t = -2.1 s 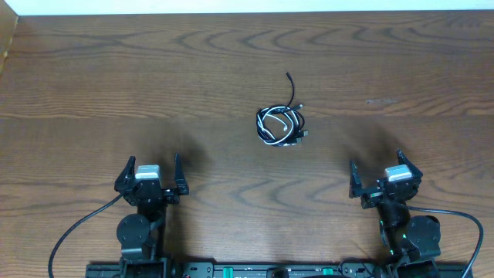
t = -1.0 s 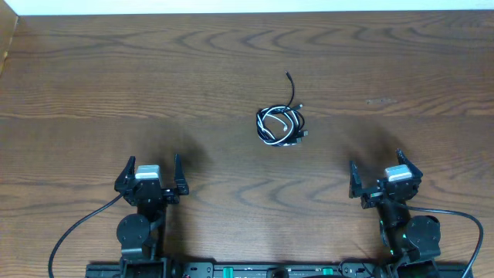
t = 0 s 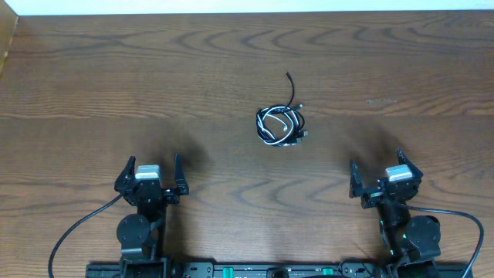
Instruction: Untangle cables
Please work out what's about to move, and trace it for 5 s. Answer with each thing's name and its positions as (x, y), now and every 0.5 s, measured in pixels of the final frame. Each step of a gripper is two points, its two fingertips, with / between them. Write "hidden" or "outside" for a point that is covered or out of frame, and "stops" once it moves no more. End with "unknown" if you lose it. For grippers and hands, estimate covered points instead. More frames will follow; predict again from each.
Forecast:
black cable: (282, 120) (282, 120) (282, 120) (282, 120) (282, 120) (282, 120) (283, 122) (282, 125) (281, 127) (282, 131) (283, 141)
white cable: (278, 125) (278, 125) (278, 125) (278, 125) (278, 125) (278, 125) (278, 127) (276, 132) (276, 134) (277, 137) (279, 144)
robot's left gripper: (136, 158)/(177, 157) (137, 159)/(178, 158) (151, 125)/(192, 131) (185, 79)/(219, 90) (226, 96)/(248, 112) (253, 108)/(267, 117) (264, 112)/(265, 113) (250, 111)/(260, 117) (243, 116)/(259, 123) (251, 127)/(267, 134) (263, 137)/(271, 140)
robot's right gripper: (351, 161)/(394, 152) (349, 162)/(392, 151) (353, 143)/(399, 129) (329, 121)/(368, 106) (319, 126)/(353, 112) (319, 127)/(354, 113) (322, 127)/(356, 113) (323, 127)/(357, 113) (323, 126)/(358, 113) stops

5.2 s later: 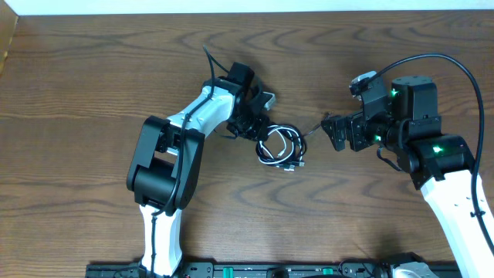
black cable: (284, 145) (272, 106) (271, 70) (279, 73) (291, 82) (294, 88) (295, 94) (295, 99) (284, 98) (275, 98) (279, 97)
white cable: (279, 147) (263, 111) (262, 77) (272, 83) (284, 92) (290, 99) (294, 105) (298, 112) (291, 109) (285, 106) (288, 105)
robot's left gripper: (265, 137)/(266, 138) (233, 77)/(235, 78) (244, 67)/(246, 67) (250, 76)/(252, 76) (269, 86)/(270, 86) (275, 86)/(277, 86) (242, 71)/(243, 71) (234, 68)/(235, 68) (237, 67)/(245, 70) (269, 79)/(282, 89) (260, 73)/(275, 89)
robot's right gripper: (323, 123)/(358, 109) (314, 112)/(343, 98) (314, 96)/(332, 93) (298, 97)/(313, 96) (297, 90)/(307, 91) (302, 97)/(302, 97) (334, 112)/(334, 112) (309, 97)/(309, 97) (292, 95)/(292, 95) stops

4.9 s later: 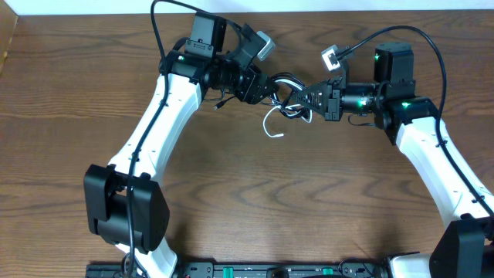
black cable: (279, 97) (280, 93) (281, 89) (282, 84) (292, 90) (283, 86) (275, 84) (271, 85) (258, 72) (243, 69) (253, 73)
white cable: (288, 105) (289, 103) (288, 98) (287, 93) (298, 102) (290, 97) (284, 93) (282, 89) (264, 74) (251, 67) (261, 69)
robot's left gripper: (261, 72)/(277, 88) (267, 72)/(277, 86) (269, 70)/(278, 82) (268, 70)/(268, 71) (254, 63)/(259, 67) (261, 58)/(275, 74) (273, 56)/(283, 74) (282, 64)/(282, 65) (243, 48)/(244, 48) (238, 47)/(238, 47) (253, 52)/(254, 50)
robot's right gripper: (294, 96)/(294, 96) (294, 97)/(294, 97) (293, 93)/(293, 93) (293, 89)/(293, 89) (300, 89)/(300, 89) (291, 87)/(291, 87) (287, 88)/(287, 88) (287, 84)/(287, 84) (301, 77)/(315, 79) (290, 80)/(303, 82) (249, 88)/(262, 90)

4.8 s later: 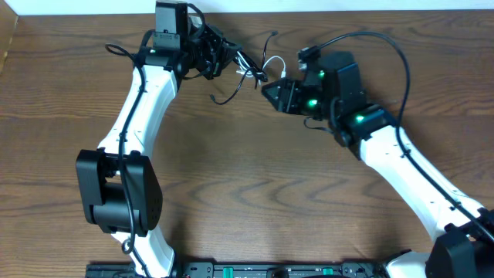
black cable: (245, 69) (263, 77) (276, 74) (297, 71) (286, 68) (276, 66) (264, 76) (260, 86) (264, 95) (270, 114) (294, 104)
white cable: (254, 66) (267, 72) (272, 70) (288, 74) (284, 71) (280, 69) (268, 80) (264, 89) (271, 93) (277, 94) (303, 89)
robot's left gripper: (240, 48)/(240, 47) (259, 53)/(259, 52) (262, 58)/(263, 58) (271, 73)/(272, 74) (297, 83)/(297, 83) (309, 44)/(310, 44) (271, 50)/(272, 49) (268, 63)/(268, 62) (276, 71)/(277, 70) (268, 69)/(271, 67) (255, 76)/(260, 76)
robot's right gripper: (263, 89)/(274, 91) (252, 89)/(252, 89) (303, 72)/(303, 72) (339, 62)/(339, 62) (327, 62)/(327, 62) (290, 66)/(311, 77) (298, 75)/(316, 72) (267, 94)/(281, 83) (264, 90)/(274, 85) (280, 85)/(280, 85) (304, 75)/(304, 75)

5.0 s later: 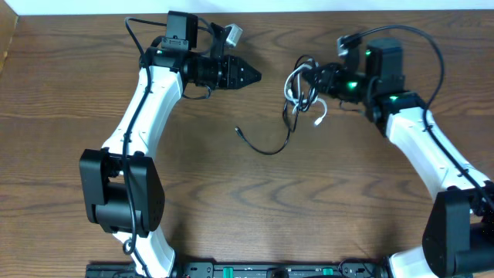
black cable: (294, 104) (306, 80) (310, 102) (315, 133) (320, 122) (314, 84) (320, 75) (321, 72) (321, 73) (318, 93) (318, 95)
white cable: (303, 89) (306, 66) (310, 84) (313, 115) (322, 106) (320, 75) (323, 66) (323, 66) (321, 64) (320, 93) (320, 93)
robot's left gripper: (255, 76)/(260, 76) (276, 77)/(294, 82) (252, 70)/(278, 70) (248, 66)/(276, 70) (234, 58)/(260, 66) (253, 59)/(271, 74) (289, 55)/(300, 82) (302, 55)/(310, 75) (313, 48)/(318, 63) (300, 34)/(301, 35) (285, 52)/(291, 54)
robot's right gripper: (304, 75)/(304, 75) (313, 44)/(313, 44) (314, 72)/(314, 72) (311, 101)/(311, 101) (315, 94)/(315, 94) (328, 66)/(328, 66) (335, 59)/(335, 59) (335, 59)/(335, 59) (335, 59)/(335, 59) (320, 82)/(320, 82) (320, 82)/(320, 82)

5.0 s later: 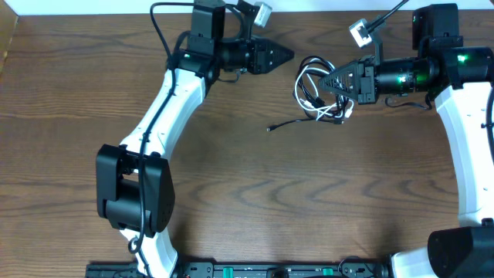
black cable: (318, 95) (317, 92) (316, 100) (319, 98) (311, 90) (270, 78) (270, 77) (277, 84) (282, 92) (289, 94) (292, 93)
white cable: (320, 93) (319, 88) (320, 88) (319, 87) (311, 81) (274, 59) (283, 56) (289, 57) (299, 68) (309, 75) (311, 83)
robot's left gripper: (285, 52)/(291, 54) (292, 57)/(303, 67) (281, 71)/(292, 83) (298, 71)/(304, 86) (324, 67)/(326, 73) (265, 57)/(266, 57) (274, 61)/(275, 62) (278, 64)/(279, 64) (279, 66)/(280, 65) (266, 61)/(267, 61) (263, 60)/(263, 59)
robot's right gripper: (320, 82)/(320, 82) (319, 79)/(319, 79) (321, 77)/(321, 77) (320, 76)/(320, 76) (320, 75)/(320, 75) (340, 77)/(357, 76) (289, 74)/(312, 70) (278, 77)/(292, 72) (308, 75)/(308, 75) (363, 80)/(363, 80) (367, 83)/(367, 83)

